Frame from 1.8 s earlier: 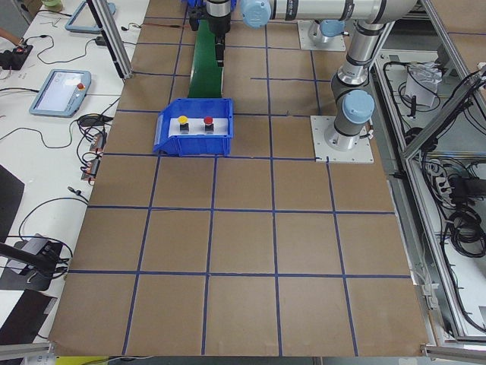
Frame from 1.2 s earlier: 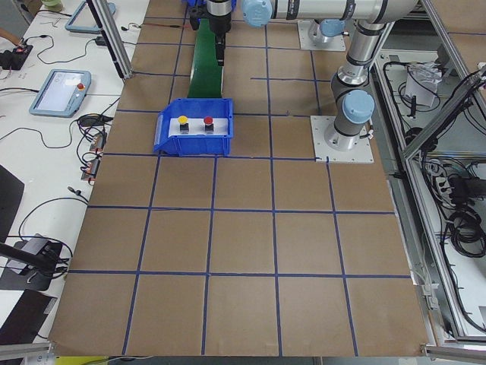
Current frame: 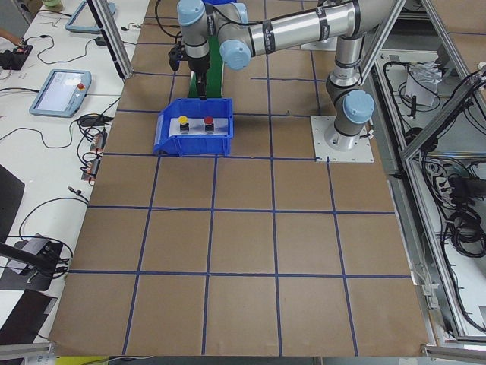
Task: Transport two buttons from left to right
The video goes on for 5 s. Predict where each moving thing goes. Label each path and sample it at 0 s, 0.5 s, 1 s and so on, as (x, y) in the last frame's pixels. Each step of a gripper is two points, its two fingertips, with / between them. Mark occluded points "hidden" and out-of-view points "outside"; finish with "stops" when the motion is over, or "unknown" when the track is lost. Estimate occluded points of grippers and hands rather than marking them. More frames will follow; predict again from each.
red push button: (209, 124) (209, 124) (209, 124) (209, 124) (209, 122) (208, 121) (207, 115) (203, 99) (199, 83) stops
robot's left gripper: (203, 102)/(204, 85) (204, 123)/(204, 107) (206, 131)/(206, 115) (206, 133)/(207, 117) (207, 133)/(207, 121) (207, 130)/(207, 123) (205, 122)/(205, 116) (199, 100)/(200, 94) (197, 85)/(197, 80) (198, 85)/(199, 80) (200, 88)/(201, 83)

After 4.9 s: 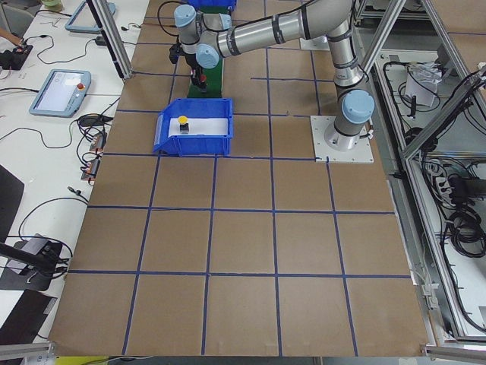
red push button: (203, 84) (203, 81) (203, 80) hidden hidden hidden hidden hidden hidden (205, 66) hidden
yellow push button: (184, 124) (184, 124) (184, 124) (184, 124) (184, 124) (184, 124) (183, 122) (182, 117) (185, 105) (194, 85) (197, 86)
robot's left gripper: (200, 88)/(201, 83) (198, 88)/(200, 79) (190, 84)/(192, 70) (180, 111)/(180, 95) (179, 125)/(178, 109) (185, 132)/(183, 116) (187, 132)/(186, 121) (185, 126)/(184, 120) (189, 110)/(189, 104) (199, 84)/(199, 79) (208, 80)/(208, 75)
robot's right gripper: outside outside outside outside outside outside outside (224, 2)/(208, 1) (220, 8)/(204, 9) (220, 14)/(204, 13) (220, 14)/(204, 14)

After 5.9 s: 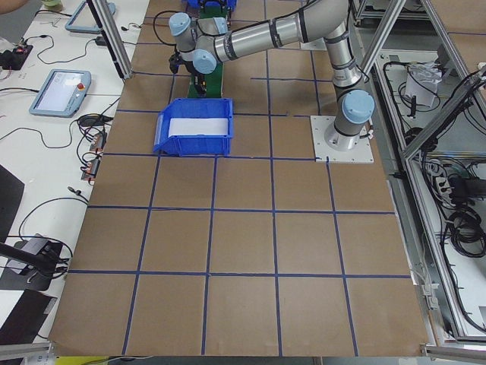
red push button: hidden hidden (206, 57) (206, 55) (206, 53) (207, 52) (207, 50) (207, 48) (207, 47) stops
yellow push button: (201, 87) (202, 86) (202, 84) (202, 82) (203, 80) (203, 78) (203, 77) (203, 75) (203, 73) (204, 72) (204, 69)
robot's left gripper: (204, 94)/(204, 89) (204, 93)/(204, 87) (200, 90)/(202, 76) (204, 74)/(205, 60) (222, 58)/(223, 43) (222, 64)/(222, 49) stops

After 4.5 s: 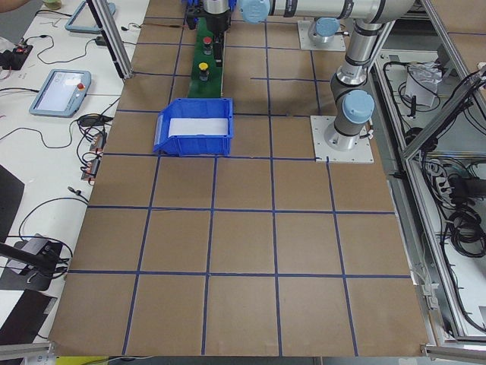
red push button: (207, 45) (207, 43) (208, 41) (208, 40) (208, 38) (208, 37) (208, 35) (208, 34) (209, 33) stops
yellow push button: (204, 71) (204, 69) (204, 67) (204, 65) (205, 63) (205, 61) (205, 59) (205, 57) (205, 56) stops

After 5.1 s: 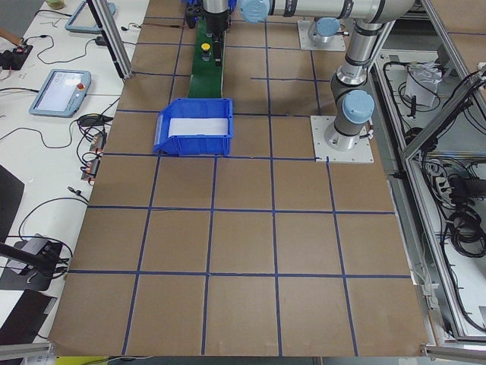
yellow push button: (206, 52) (206, 50) (206, 48) (207, 46) (207, 44) (207, 43) (207, 41) (207, 39) (207, 38) stops
robot's right gripper: (219, 21)/(203, 21) (219, 21)/(204, 21) (219, 21)/(203, 20) (219, 20)/(203, 20) (219, 20)/(203, 20) (219, 20)/(203, 20) (219, 20)/(203, 20) (217, 21)/(204, 21) (212, 18)/(205, 17) outside outside

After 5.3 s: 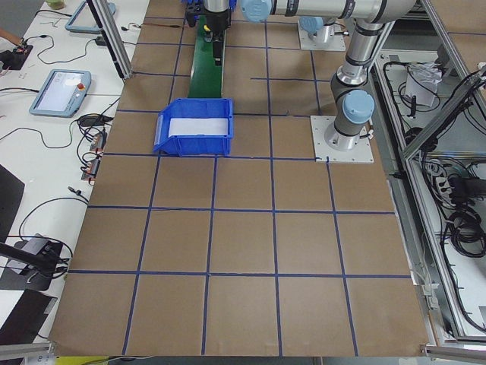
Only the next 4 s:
robot's right gripper: outside outside outside outside outside outside (218, 4)/(202, 3) (218, 11)/(203, 10) (217, 13)/(202, 12)

